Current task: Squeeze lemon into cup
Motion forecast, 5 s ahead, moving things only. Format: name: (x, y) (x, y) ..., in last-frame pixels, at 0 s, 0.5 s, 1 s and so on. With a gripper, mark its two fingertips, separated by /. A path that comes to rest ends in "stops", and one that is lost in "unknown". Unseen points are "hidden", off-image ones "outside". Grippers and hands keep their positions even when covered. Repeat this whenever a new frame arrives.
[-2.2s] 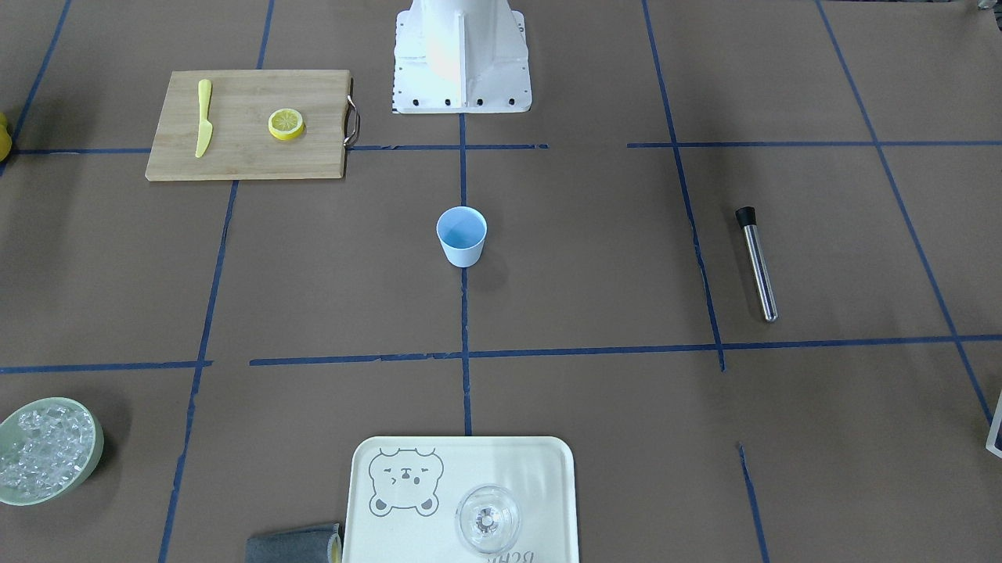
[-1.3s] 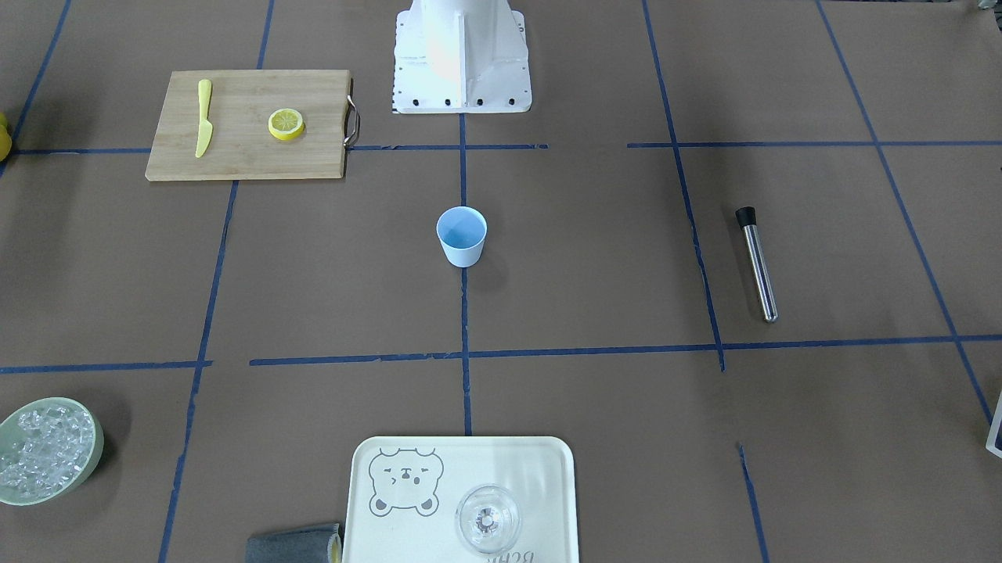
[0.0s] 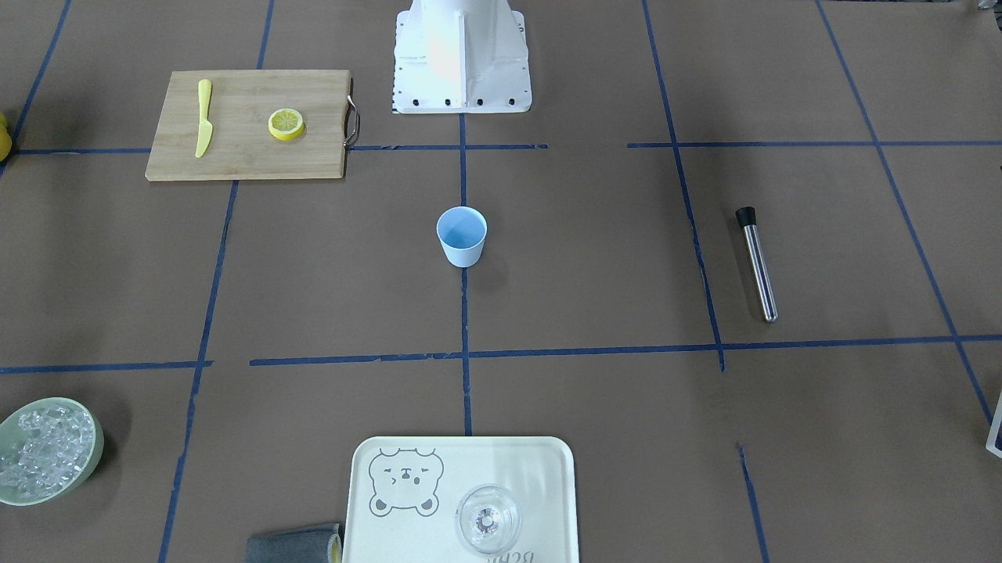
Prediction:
yellow lemon slice: (285, 122) (285, 122) (285, 122) (285, 122) (285, 122) (285, 122) (285, 122) (284, 121) (284, 118) (288, 111) (323, 105)
robot's right gripper: outside (133, 164)/(69, 179) (250, 147)/(194, 153) (310, 130)/(258, 135) (317, 130)/(267, 134) (313, 133)/(264, 137) (312, 134)/(262, 137) (309, 135)/(266, 138) (306, 136)/(273, 139) (305, 126)/(282, 128) (333, 119)/(308, 119)

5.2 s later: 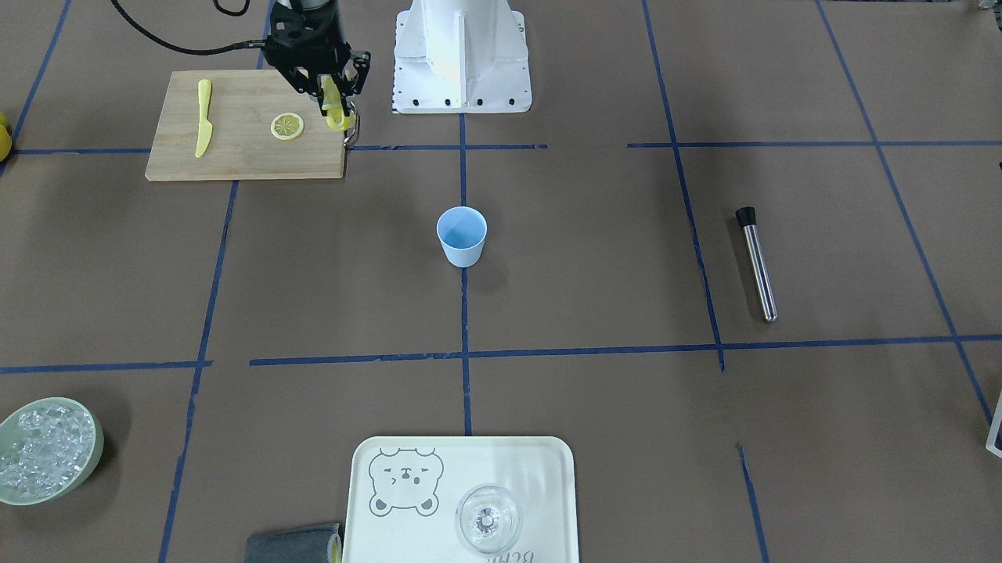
yellow lemon slice: (335, 103) (401, 152) (451, 191) (457, 205) (462, 219) (462, 236) stops
robot's left gripper: outside outside outside outside outside outside outside outside outside (985, 246)/(920, 220) (898, 257)/(843, 247)
robot's right gripper: (348, 120)/(328, 120) (414, 161)/(393, 160) (468, 217)/(450, 215) (470, 231)/(452, 229) (488, 225)/(437, 219) (467, 226)/(405, 225) (314, 257)/(240, 267) (33, 270)/outside outside outside outside

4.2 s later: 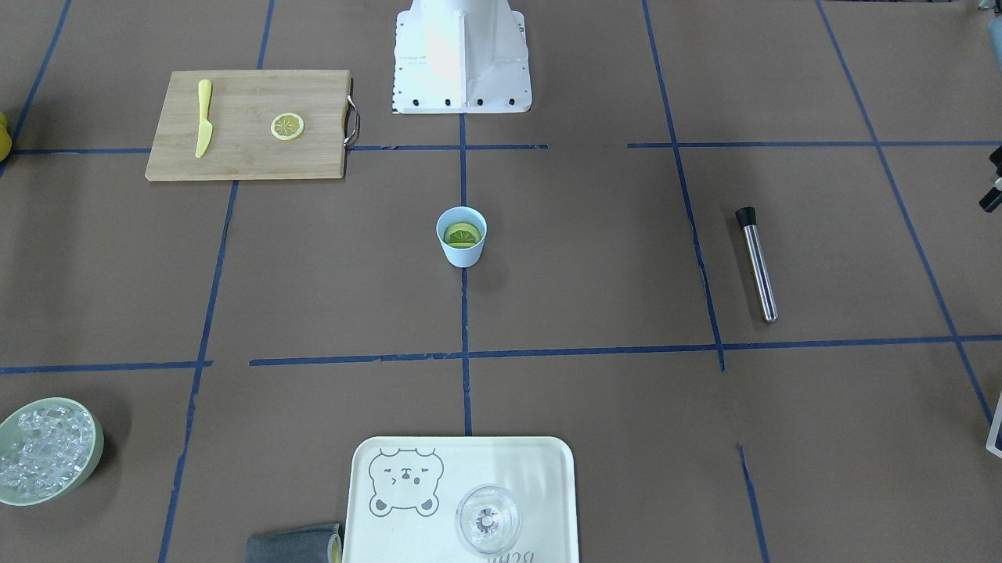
steel muddler with black tip: (756, 263) (756, 263) (756, 263) (756, 263) (756, 263) (756, 263) (756, 263) (755, 262) (753, 261) (748, 261) (704, 270)
robot's left gripper: outside/(987, 210) (961, 252)/(898, 231) (869, 260)/(821, 255) (817, 266)/(777, 266) (798, 284)/(759, 283) (790, 302)/(751, 300) (785, 305)/(752, 304) (783, 305)/(751, 304) (773, 306)/(757, 305) (763, 303)/(747, 301) (714, 329)/(695, 324)

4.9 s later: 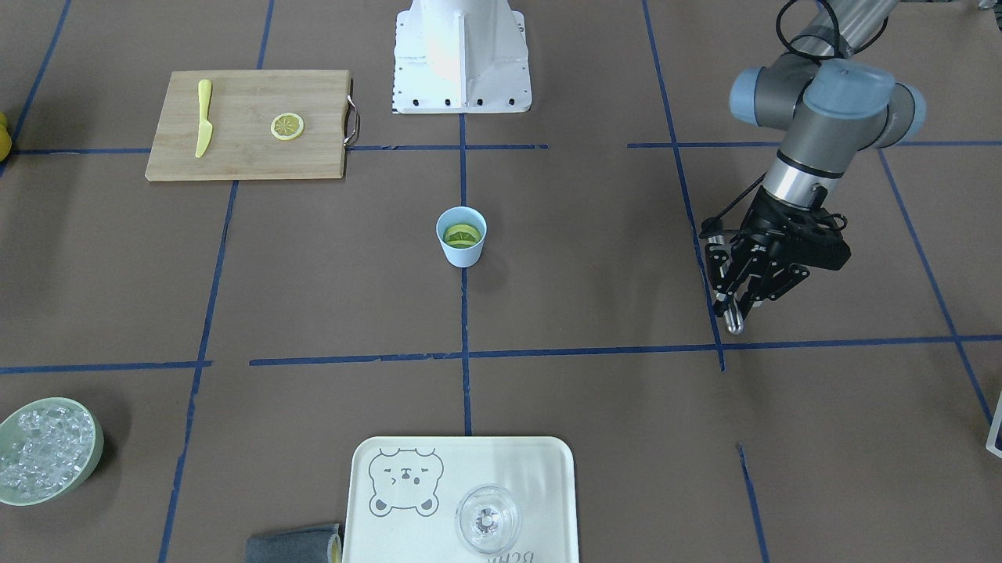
steel muddler with black tip: (722, 275) (647, 252) (571, 230) (502, 210) (473, 212) (443, 214) (439, 213) (441, 211) (455, 221) (480, 242) (580, 251)
robot's left gripper: (732, 322)/(714, 319) (650, 296)/(630, 282) (568, 225)/(551, 205) (477, 207)/(465, 189) (416, 199)/(405, 182) (420, 216)/(409, 200) (425, 225)/(414, 210) (423, 221)/(411, 205) (423, 205)/(410, 188) (456, 258)/(440, 243) (548, 309)/(531, 298)

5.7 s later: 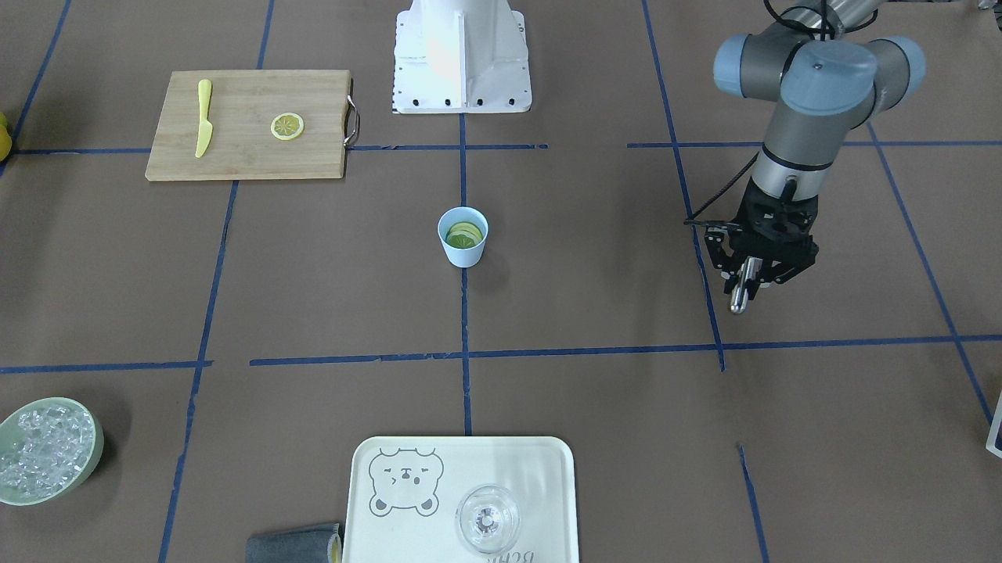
robot's left gripper: (747, 298)/(728, 293) (782, 291)/(764, 293) (769, 296)/(753, 299) (755, 297)/(739, 299) (770, 287)/(720, 286) (924, 269)/(855, 254) outside outside outside outside outside

